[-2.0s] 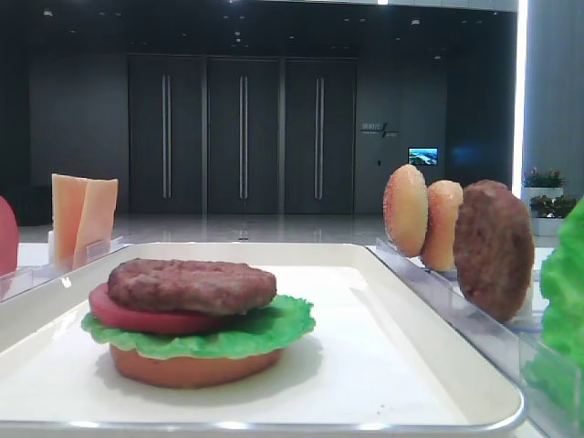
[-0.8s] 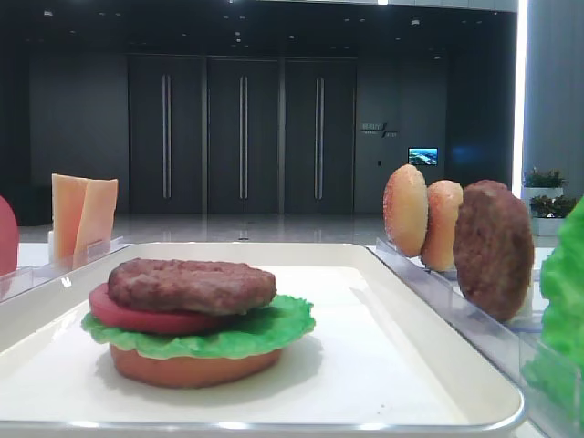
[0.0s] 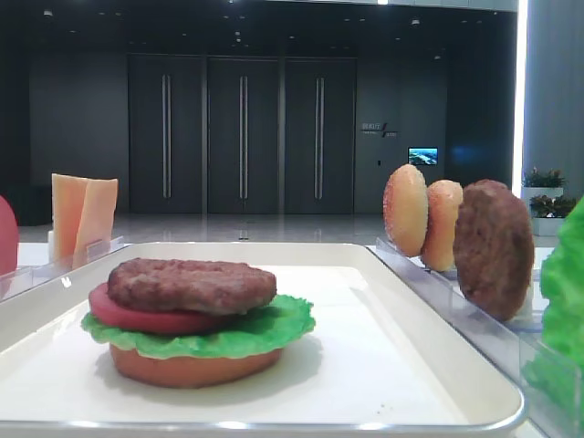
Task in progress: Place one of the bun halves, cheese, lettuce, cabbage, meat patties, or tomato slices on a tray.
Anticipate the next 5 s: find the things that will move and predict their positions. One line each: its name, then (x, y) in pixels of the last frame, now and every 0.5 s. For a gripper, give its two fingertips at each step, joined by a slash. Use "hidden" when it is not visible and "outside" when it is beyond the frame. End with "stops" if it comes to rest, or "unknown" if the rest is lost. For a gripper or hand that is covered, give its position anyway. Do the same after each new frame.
robot's left gripper: outside outside outside outside/(29, 144) (22, 149)/(65, 150) (122, 150)/(164, 151) (94, 156)/(137, 161) (91, 183)/(133, 190) (91, 205)/(133, 213) (90, 213)/(130, 222) (105, 217)/(108, 217)

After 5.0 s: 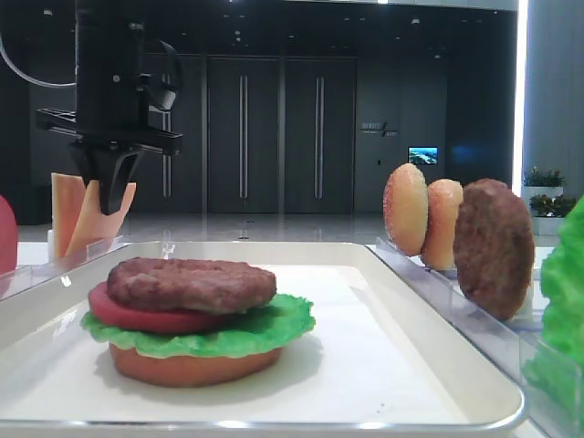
orange cheese slice: (98, 224) (113, 189) (100, 140) (50, 99) (9, 100) (89, 76) (236, 17) (218, 39) (144, 119) (171, 199) (175, 220)
robot's left gripper: (105, 217)/(107, 218) (117, 184)/(119, 185) (138, 132)/(141, 133) (91, 98)/(94, 97) outside outside (241, 3)/outside (208, 15)/(210, 8) (141, 97)/(143, 91) (166, 175)/(168, 170) (173, 193)/(175, 188)

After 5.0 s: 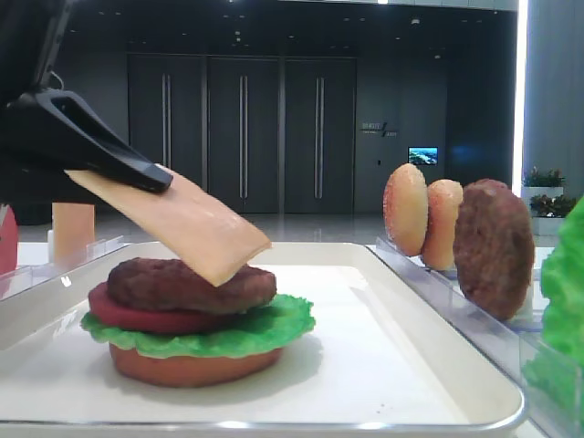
orange cheese slice: (175, 220) (163, 241) (163, 236) (145, 251) (147, 240) (158, 226) (152, 237) (146, 262) stops
robot's left gripper: (173, 193)/(175, 188) (160, 228)/(186, 155) (159, 221)/(193, 146) (118, 254)/(167, 180) (119, 236)/(172, 174) (150, 233)/(212, 178) (73, 222)/(142, 177) (39, 234)/(110, 197) (67, 154)/(117, 134) outside outside

